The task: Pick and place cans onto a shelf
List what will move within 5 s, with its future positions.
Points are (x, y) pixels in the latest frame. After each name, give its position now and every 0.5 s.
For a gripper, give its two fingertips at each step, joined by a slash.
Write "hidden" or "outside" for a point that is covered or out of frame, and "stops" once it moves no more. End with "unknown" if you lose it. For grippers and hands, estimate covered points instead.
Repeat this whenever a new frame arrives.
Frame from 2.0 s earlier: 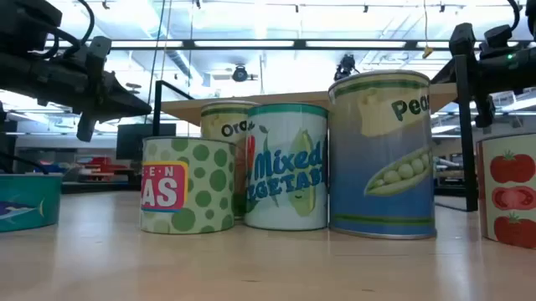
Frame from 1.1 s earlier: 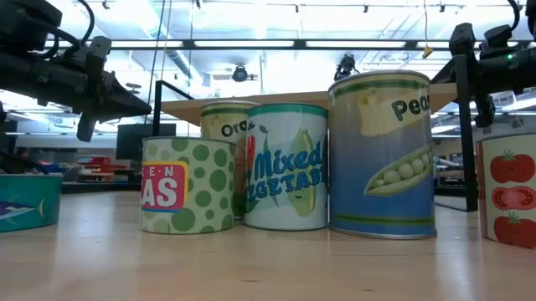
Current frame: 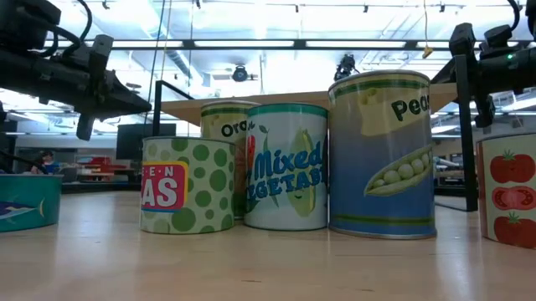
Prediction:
robot's left gripper: (150, 107)/(151, 105) (153, 75)/(153, 72) (148, 25)/(147, 22) outside outside outside outside outside outside outside outside
robot's right gripper: (420, 89)/(421, 91) (424, 73)/(425, 75) (438, 3)/(437, 6) outside outside outside outside outside outside outside outside

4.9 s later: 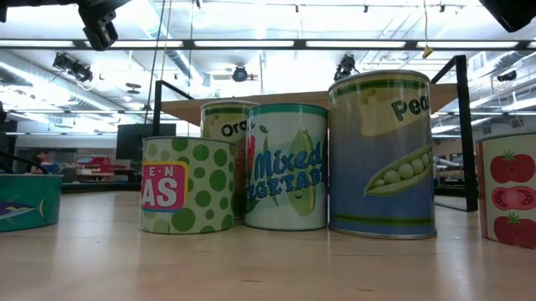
carrots can: hidden hidden hidden hidden hidden (373, 66) (381, 73) (390, 79) stops
robot's left gripper: outside outside (140, 0)/outside (141, 1)/outside (145, 7)/outside (146, 9)/outside stops
robot's right gripper: outside outside outside outside (389, 23)/(372, 44) (374, 59)/(362, 70) (388, 70)/(377, 81) (398, 77)/(384, 89) (396, 72)/(380, 83) (388, 61)/(373, 73) (357, 35)/(343, 50)

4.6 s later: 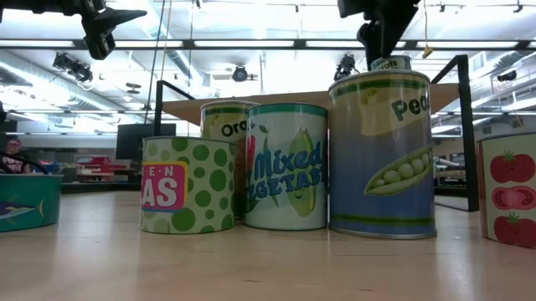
tall blue peas can: (382, 155) (382, 155) (382, 155) (382, 155) (382, 155) (382, 155) (382, 155) (382, 155) (381, 118) (380, 81) (379, 43)
robot's right gripper: (383, 59)/(369, 71) (352, 27)/(339, 44) outside/(334, 4) outside outside outside/(442, 5) (378, 2)/(341, 61) (376, 33)/(327, 83) (410, 92)/(349, 124) (396, 117)/(353, 138) outside/(354, 43)

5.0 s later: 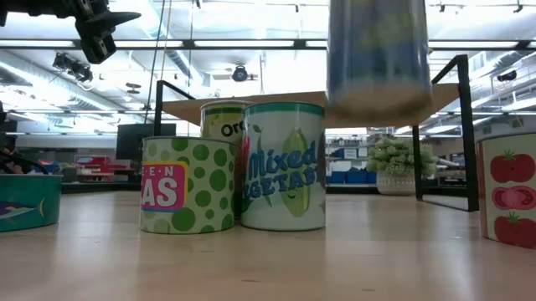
tall blue peas can: (379, 43) (390, 30) (402, 17) (407, 39) (410, 57) stops
robot's left gripper: (139, 15)/outside (140, 17)/outside (141, 17)/outside (141, 17)/outside (141, 17)/outside (143, 14)/outside outside (162, 6)/outside outside outside outside
robot's right gripper: outside/(354, 43) outside outside/(403, 10) (409, 36)/(410, 52) (407, 46)/(410, 63) (407, 47)/(412, 61) (396, 30)/(403, 48) (359, 2)/(368, 28) outside/(288, 21) (237, 33)/(234, 69) (216, 86)/(215, 105)

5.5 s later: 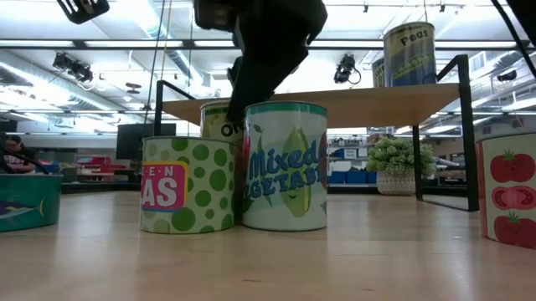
oranges can: (232, 161) (232, 145) (241, 52) (280, 31) (325, 63) (341, 76) (350, 81) stops
robot's right gripper: (232, 125)/(227, 136) (225, 110)/(226, 122) (236, 16)/(238, 46) outside/(279, 16) (318, 45)/(324, 55) (337, 73)/(344, 81) (341, 74)/(349, 82) (345, 74)/(353, 83) (344, 70)/(354, 81) (348, 61)/(358, 73) (350, 25)/(359, 38)

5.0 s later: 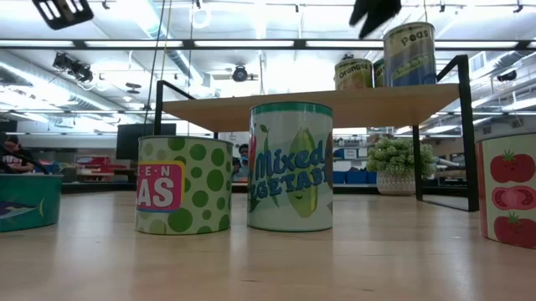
robot's right gripper: (350, 25)/(359, 38) (345, 4)/(355, 17) (344, 3)/(355, 17) (343, 0)/(355, 16) outside/(354, 15) outside/(354, 15) outside/(351, 13) stops

